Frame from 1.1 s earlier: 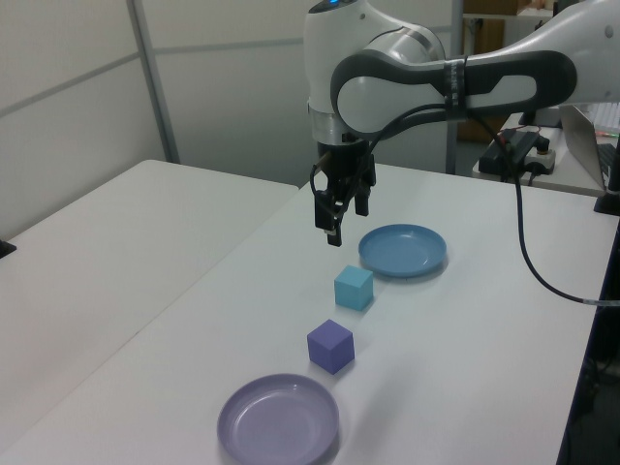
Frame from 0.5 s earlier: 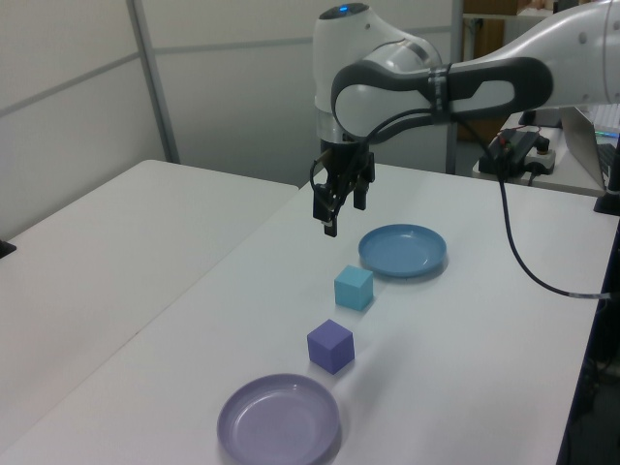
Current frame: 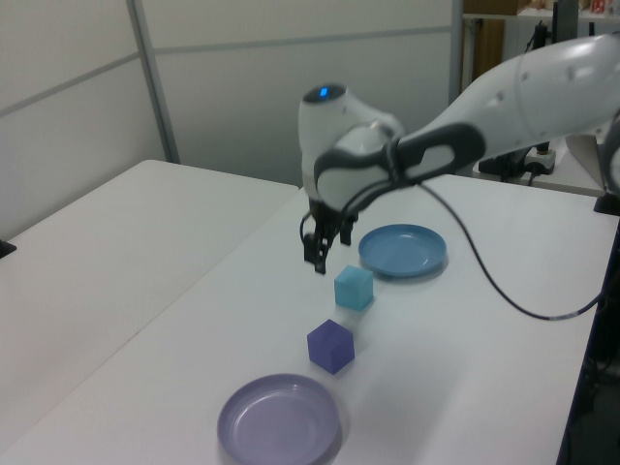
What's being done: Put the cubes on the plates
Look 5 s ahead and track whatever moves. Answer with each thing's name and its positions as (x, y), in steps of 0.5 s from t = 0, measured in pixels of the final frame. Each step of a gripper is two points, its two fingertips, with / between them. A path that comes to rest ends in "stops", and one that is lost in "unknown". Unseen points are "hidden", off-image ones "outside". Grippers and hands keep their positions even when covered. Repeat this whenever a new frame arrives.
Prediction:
light blue cube: (354, 288) (354, 288) (358, 284) (380, 255) (400, 236) (406, 239) (405, 242) (406, 242) (406, 242) (406, 242) hidden
purple cube: (330, 346) (330, 346) (330, 346) (330, 346) (330, 346) (330, 346) (330, 346) (330, 346) (329, 344) (310, 352) (282, 384)
gripper: (345, 244)/(322, 270) (360, 258)/(338, 285) (369, 273)/(352, 298) (373, 246)/(359, 263) (420, 228)/(408, 243) (395, 217)/(371, 235) (359, 255)/(333, 275) (344, 310)/(313, 333) (349, 336)/(322, 360) (315, 335)/(294, 353) (296, 380)/(275, 404)

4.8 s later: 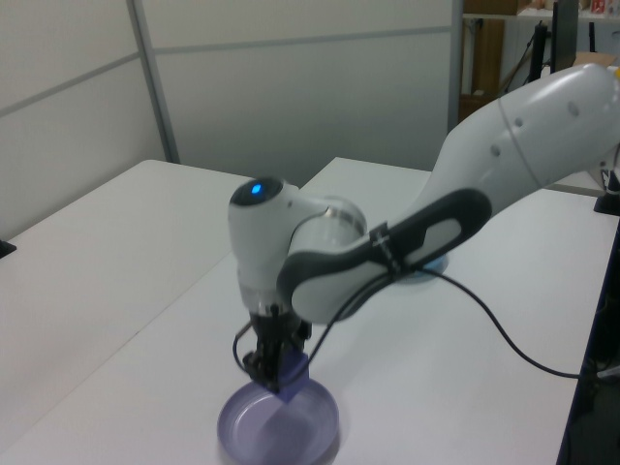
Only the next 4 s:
purple cube: (285, 373) (278, 405) stops
gripper: (296, 362)/(274, 385) (293, 370)/(263, 405) (317, 282)/(281, 314) (371, 209)/(343, 232) (368, 222)/(342, 246) (360, 230)/(336, 255) (360, 227)/(335, 253) (361, 221)/(334, 246) (363, 217)/(337, 244)

